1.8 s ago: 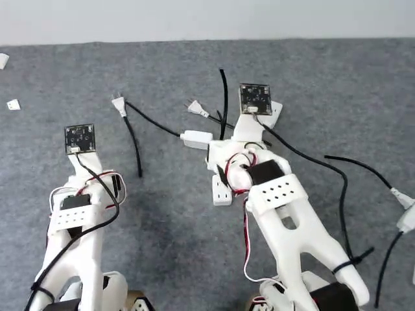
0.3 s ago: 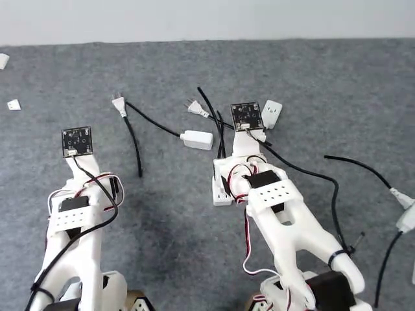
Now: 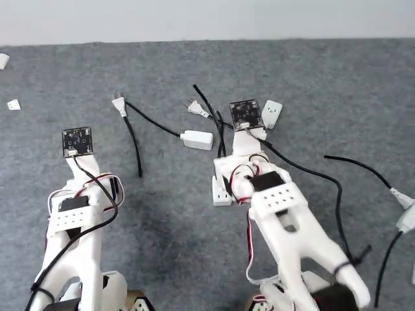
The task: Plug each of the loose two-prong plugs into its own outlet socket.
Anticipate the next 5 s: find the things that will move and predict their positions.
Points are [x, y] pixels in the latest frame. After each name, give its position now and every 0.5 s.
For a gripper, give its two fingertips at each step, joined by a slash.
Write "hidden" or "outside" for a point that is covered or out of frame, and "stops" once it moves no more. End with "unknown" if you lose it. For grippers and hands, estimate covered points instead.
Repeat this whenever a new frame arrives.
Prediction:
white two-prong plug with black cord: [217, 132] hidden [276, 185] [276, 185] [277, 186] [277, 186] [276, 185] [270, 182] [166, 155] [134, 151] hidden
left gripper: [91, 176]/[109, 173] [93, 176]/[111, 176] [93, 176]/[111, 176] [93, 176]/[111, 176] [93, 176]/[111, 176] [93, 176]/[111, 176] [93, 176]/[111, 176] [93, 177]/[111, 177] [94, 182]/[112, 183] [111, 190]/[127, 195] [115, 191]/[131, 197]
right gripper: [222, 168]/[233, 167] [249, 181]/[260, 179] [272, 198]/[286, 197] [278, 209]/[293, 208] [278, 214]/[293, 212] [279, 215]/[292, 213] [279, 215]/[291, 212] [275, 211]/[286, 208] [193, 191]/[202, 183] [162, 184]/[170, 176] [180, 178]/[188, 171]

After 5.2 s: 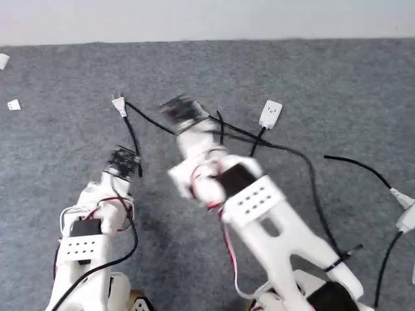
white two-prong plug with black cord: hidden [221, 140] [223, 142] [222, 145] [225, 153] [222, 160] [206, 149] [217, 139] [302, 126] [368, 165] [409, 188]
white outlet socket with black cord: [221, 166] [221, 166] [221, 166] [221, 166] [222, 167] [222, 169] [221, 167] [226, 164] [302, 163] hidden hidden
left gripper: [113, 190]/[130, 196] [102, 187]/[123, 189] [101, 187]/[122, 189] [100, 187]/[121, 189] [100, 187]/[121, 189] [100, 187]/[121, 189] [100, 187]/[121, 189] [100, 187]/[121, 189] [100, 187]/[121, 189] [97, 189]/[118, 189] [95, 190]/[119, 188]
right gripper: [189, 175]/[199, 169] [219, 179]/[229, 175] [222, 181]/[232, 177] [220, 183]/[231, 179] [220, 186]/[230, 182] [219, 197]/[229, 193] [211, 198]/[224, 194] [222, 190]/[233, 187] [290, 181]/[302, 182] [353, 210]/[363, 214] [375, 211]/[388, 218]

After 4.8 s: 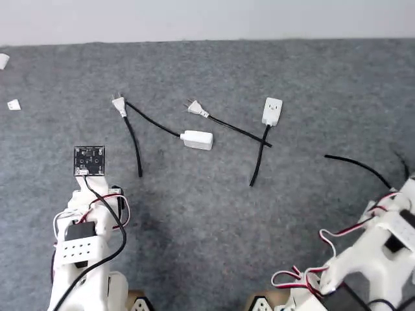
white two-prong plug with black cord: [409, 188] hidden [333, 180] stops
white outlet socket with black cord: [267, 134] [267, 134] [267, 134] [266, 133] [266, 132] [265, 131] [265, 133] [265, 145] [250, 187] [247, 213] [248, 219]
right gripper: [390, 227]/[399, 233] [353, 187]/[370, 196] [271, 149]/[290, 155] [266, 129]/[285, 135] [262, 113]/[281, 119] [264, 112]/[280, 115] [263, 109]/[279, 112] [261, 122]/[278, 124] [240, 165]/[257, 162] [232, 192]/[250, 187] [234, 194]/[254, 189]

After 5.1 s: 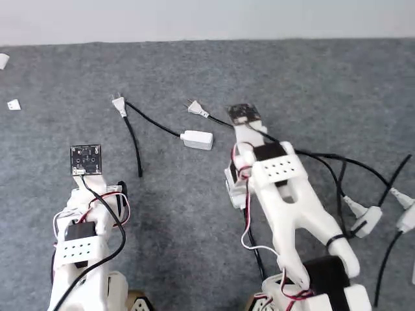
white outlet socket with black cord: [248, 219] [245, 217] [233, 218] [214, 225] hidden hidden hidden [276, 202] [277, 203] [275, 205] hidden
right gripper: [235, 193]/[255, 188] [231, 194]/[250, 188] [215, 198]/[231, 191] [196, 211]/[209, 200] [188, 224]/[199, 211] [211, 209]/[224, 198] [235, 196]/[250, 187] [255, 188]/[272, 180] [278, 177]/[296, 173] [272, 181]/[290, 177] [259, 189]/[276, 184]

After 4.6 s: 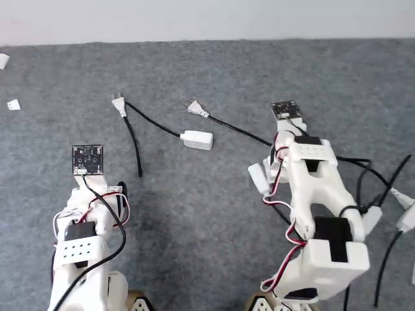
white outlet socket with black cord: [274, 205] hidden hidden hidden hidden hidden hidden [245, 208] [224, 217] [220, 223] [224, 224]
right gripper: [270, 183]/[287, 179] [257, 191]/[274, 185] [243, 199]/[260, 191] [230, 207]/[246, 197] [236, 205]/[253, 195] [242, 202]/[259, 193] [243, 192]/[259, 184] [232, 185]/[248, 179] [212, 187]/[229, 182] [199, 193]/[217, 187] [214, 172]/[234, 165]

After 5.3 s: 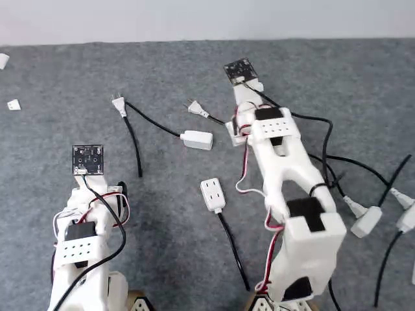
white two-prong plug with black cord: [223, 122] [223, 122] [224, 122] [224, 122] [224, 123] [227, 124] [250, 132] [287, 192] [279, 197] [272, 193] [272, 193]
right gripper: [239, 146]/[256, 139] [249, 145]/[262, 137] [255, 144]/[266, 135] [256, 143]/[265, 135] [256, 143]/[262, 137] [258, 143]/[262, 139] [270, 143]/[275, 138] [286, 166]/[292, 161] [269, 166]/[275, 163] [260, 164]/[266, 160] [257, 181]/[270, 174]

